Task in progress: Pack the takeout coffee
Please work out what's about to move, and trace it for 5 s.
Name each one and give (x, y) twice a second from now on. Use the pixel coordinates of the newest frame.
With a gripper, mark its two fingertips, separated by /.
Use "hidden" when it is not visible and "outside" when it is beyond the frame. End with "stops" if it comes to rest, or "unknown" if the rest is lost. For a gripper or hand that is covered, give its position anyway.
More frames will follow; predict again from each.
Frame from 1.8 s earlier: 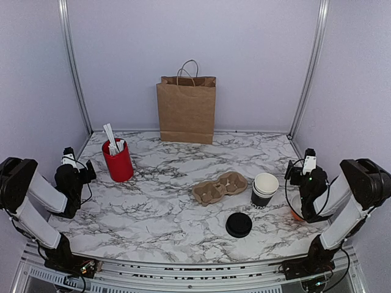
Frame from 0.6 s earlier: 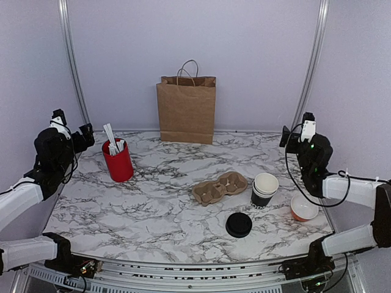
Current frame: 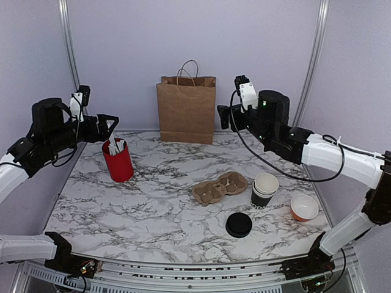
black paper cup: (263, 193) (263, 193) (263, 193) (263, 193) (263, 193) (263, 193) (263, 193) (268, 190) (270, 188) stops
nested paper cups: (265, 189) (265, 189) (265, 189) (265, 189) (265, 189) (265, 189) (265, 188) (271, 185) (272, 183) stops
robot's left gripper: (96, 119)/(117, 119) (93, 106)/(114, 100) (106, 116)/(126, 111) (111, 121)/(131, 116) (109, 125)/(129, 120) (109, 125)/(129, 119) (109, 125)/(129, 120) (109, 126)/(129, 120) stops
robot's right gripper: (219, 108)/(246, 102) (211, 101)/(236, 99) (228, 115)/(248, 114) (240, 158)/(254, 155) (255, 181)/(264, 179) (253, 188)/(260, 186) (255, 189)/(259, 188) (263, 184)/(263, 184) (262, 179)/(266, 178) (262, 178)/(263, 178) (265, 171)/(265, 171)

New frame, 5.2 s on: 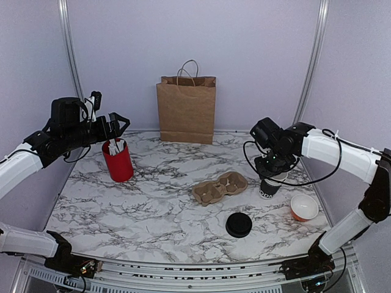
black paper cup: (271, 184) (267, 187) (266, 187) (266, 187) (267, 189) (269, 180) (263, 178) (262, 184) (265, 183) (266, 177) (260, 180)
nested paper cups: (274, 179) (270, 182) (269, 183) (268, 183) (269, 184) (272, 175) (267, 173) (265, 179) (268, 178) (269, 172) (262, 175)
robot's left gripper: (110, 128)/(129, 122) (110, 129)/(129, 123) (110, 129)/(129, 123) (110, 130)/(129, 123) (111, 130)/(129, 124) (111, 131)/(130, 124) (117, 133)/(135, 128) (134, 144)/(152, 141) stops
robot's right gripper: (266, 172)/(266, 172) (263, 175)/(265, 175) (257, 180)/(263, 177) (258, 182)/(263, 180) (261, 183)/(263, 182) (264, 169)/(264, 169) (259, 169)/(260, 169) (259, 178)/(263, 176) (262, 178)/(262, 178) (263, 171)/(263, 171) (258, 174)/(263, 172)

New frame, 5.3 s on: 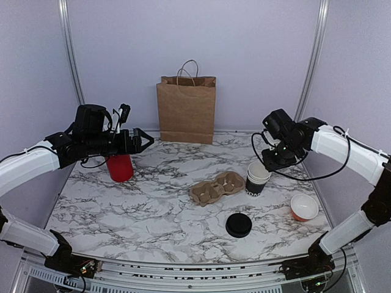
black paper cup: (257, 182) (257, 182) (255, 181) (256, 174) (216, 171) (174, 175) (159, 184) (162, 185) (161, 189) (159, 193) (159, 193)
nested paper cups: (258, 176) (258, 176) (257, 176) (258, 169) (218, 165) (176, 169) (159, 179) (161, 180) (160, 181) (160, 179) (171, 166)
robot's left gripper: (135, 144)/(153, 141) (135, 144)/(153, 141) (135, 143)/(153, 141) (135, 144)/(153, 141) (135, 154)/(153, 148) (127, 184)/(145, 177) (128, 187)/(146, 179) (130, 190)/(148, 183) (130, 191)/(149, 184) (127, 188)/(147, 181) (127, 176)/(147, 169)
robot's right gripper: (266, 167)/(274, 165) (269, 170)/(275, 171) (267, 170)/(269, 170) (269, 166)/(269, 166) (240, 137)/(240, 137) (180, 169)/(180, 169) (168, 169)/(168, 169) (169, 171)/(169, 171) (169, 172)/(169, 172) (168, 173)/(168, 173) (176, 152)/(176, 152)

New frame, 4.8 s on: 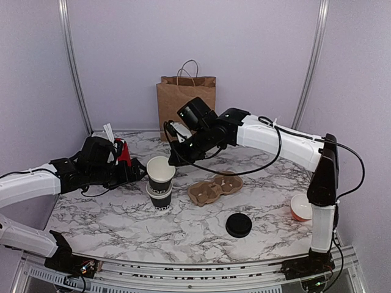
nested paper cups: (161, 175) (219, 149) (250, 160) (259, 168) stops
robot's left gripper: (128, 179)/(147, 172) (127, 169)/(147, 163) (128, 161)/(148, 154) (128, 160)/(148, 154) (126, 154)/(147, 148) (133, 144)/(154, 138) (141, 137)/(160, 130) (136, 137)/(156, 130) (135, 139)/(155, 133) stops
robot's right gripper: (170, 163)/(170, 163) (228, 129)/(228, 129) (271, 158)/(271, 158) (266, 160)/(271, 161) (266, 149)/(280, 150) (249, 180)/(267, 177) (233, 225)/(254, 217) (230, 226)/(249, 218) (229, 226)/(246, 219) (229, 225)/(246, 219) (226, 216)/(243, 211)

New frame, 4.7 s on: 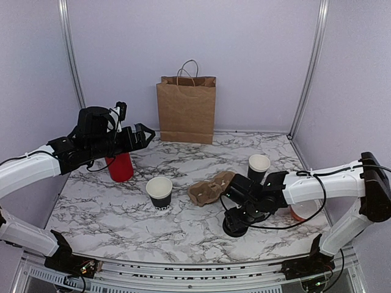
black cup lid: (235, 223) (234, 217) (235, 218) (232, 212) (211, 185) (179, 172) (166, 176) (159, 180) (158, 184) stops
robot's left gripper: (134, 140)/(154, 134) (131, 139)/(152, 133) (131, 139)/(152, 133) (130, 143)/(151, 137) (118, 172)/(140, 167) (104, 183)/(125, 177) (102, 183)/(122, 176) (103, 184)/(124, 177) (104, 186)/(124, 179) (105, 186)/(125, 179) (111, 187)/(131, 180)
robot's right gripper: (228, 224)/(245, 218) (227, 215)/(244, 210) (227, 218)/(245, 212) (225, 214)/(244, 208) (204, 183)/(223, 177) (163, 170)/(180, 161) (153, 177)/(169, 167) (151, 183)/(167, 173) (152, 187)/(167, 176) (152, 190)/(168, 179) (151, 191)/(167, 180)

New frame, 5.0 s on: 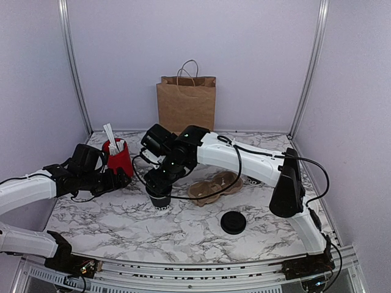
robot's left gripper: (111, 187)/(131, 180) (127, 187)/(142, 182) (135, 189)/(147, 186) (139, 187)/(146, 185) (140, 187)/(147, 185) (138, 186)/(146, 184) (140, 182)/(148, 181) (139, 181)/(148, 180) (146, 181)/(153, 180) (149, 180)/(155, 180) (152, 180)/(156, 180)
robot's right gripper: (151, 191)/(167, 180) (151, 192)/(167, 181) (151, 192)/(167, 181) (151, 193)/(167, 182) (151, 193)/(167, 182) (148, 193)/(166, 182) (148, 186)/(167, 176) (168, 178)/(182, 174) (173, 182)/(181, 180) (172, 184)/(180, 183) (170, 190)/(178, 189)

